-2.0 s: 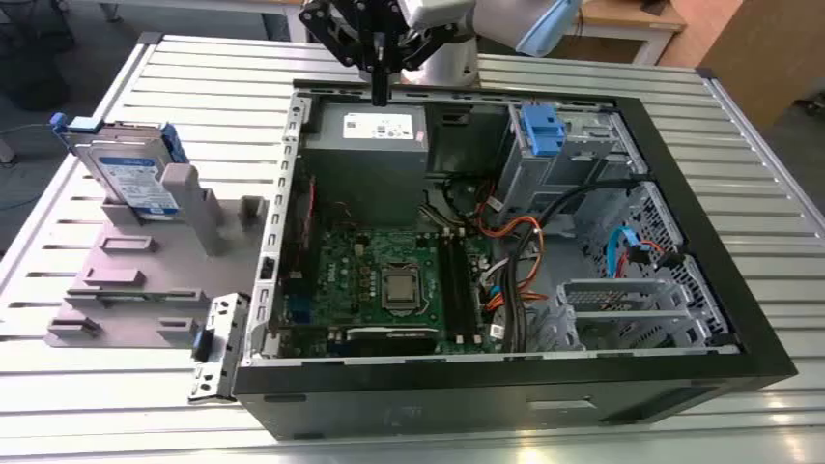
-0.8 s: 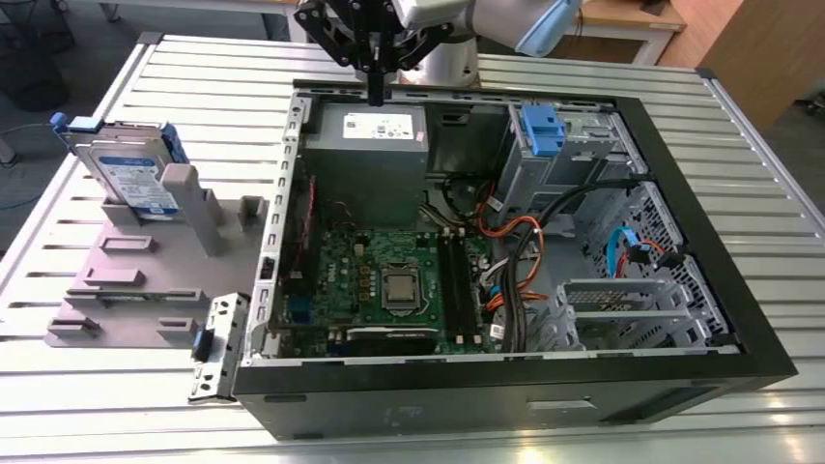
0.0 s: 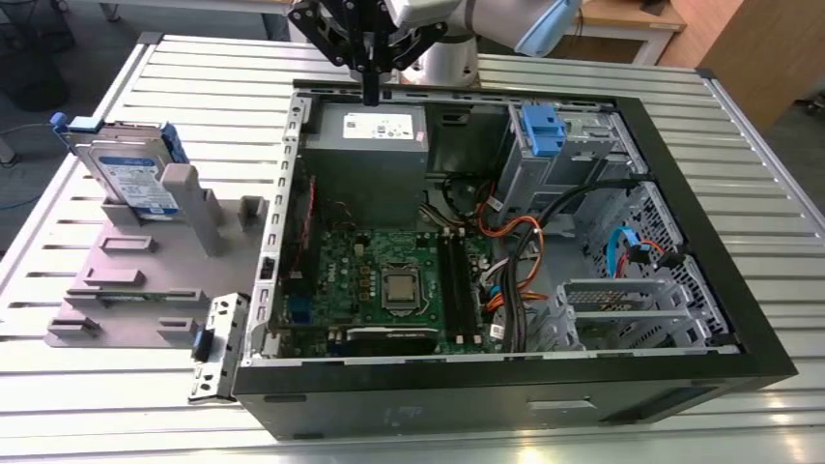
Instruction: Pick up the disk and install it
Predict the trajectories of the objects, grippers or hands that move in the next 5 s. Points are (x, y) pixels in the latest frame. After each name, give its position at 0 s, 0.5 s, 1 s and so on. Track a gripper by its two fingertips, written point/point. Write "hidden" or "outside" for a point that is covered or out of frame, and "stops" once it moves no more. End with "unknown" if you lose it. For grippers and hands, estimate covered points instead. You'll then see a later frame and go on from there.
black robot gripper: (367, 104)/(375, 104) (367, 104)/(375, 104) (365, 104)/(373, 104) (361, 104)/(368, 104) (353, 104)/(360, 104) (343, 104)/(351, 104) (332, 103)/(340, 103) (323, 103)/(331, 103) (317, 103)/(325, 103) stops

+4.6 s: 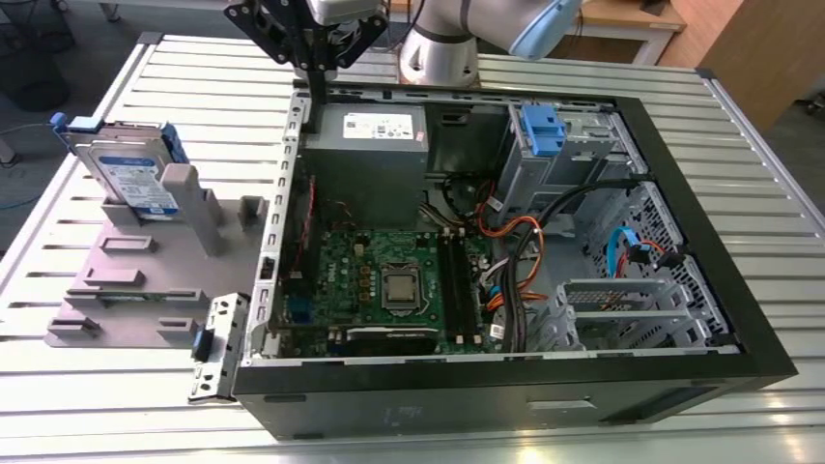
black robot gripper: (316, 103)/(324, 103) (314, 103)/(322, 103) (311, 103)/(319, 103) (306, 102)/(314, 102) (302, 102)/(309, 102) (299, 102)/(307, 102) (297, 102)/(305, 102) (295, 102)/(303, 102) (292, 102)/(300, 102) (286, 102)/(294, 102) (280, 102)/(287, 102)

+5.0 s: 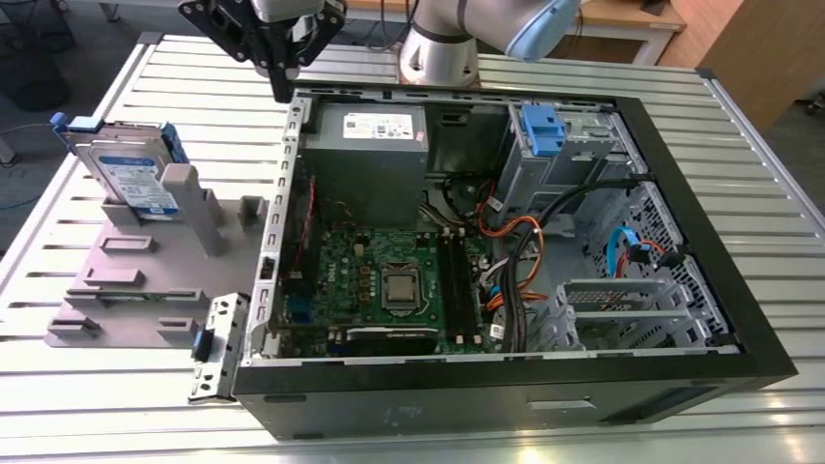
black robot gripper: (280, 102)/(287, 102) (266, 102)/(274, 102) (252, 102)/(260, 102) (239, 102)/(247, 102) (223, 101)/(231, 102) (206, 101)/(214, 102) (192, 101)/(199, 102) (178, 102)/(186, 103) (163, 104)/(171, 105) (150, 107)/(157, 108) (137, 110)/(144, 112)

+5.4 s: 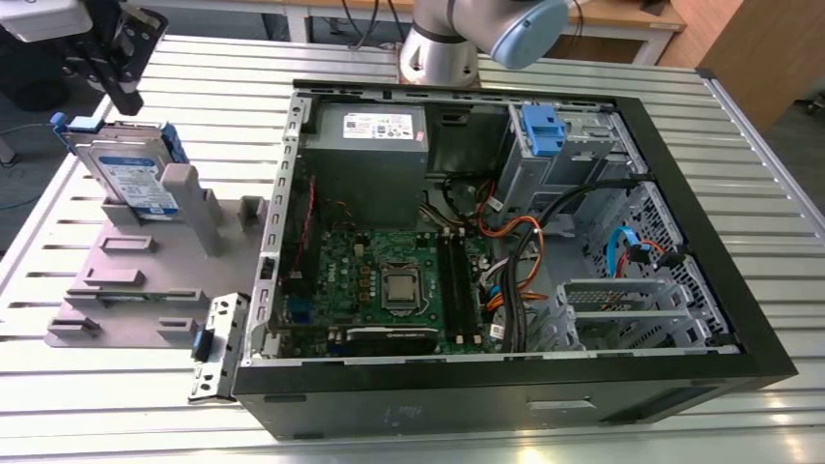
black robot gripper: (126, 113)/(134, 115) (118, 117)/(126, 119) (113, 120)/(120, 122) (111, 121)/(119, 122) (109, 122)/(117, 123) stops

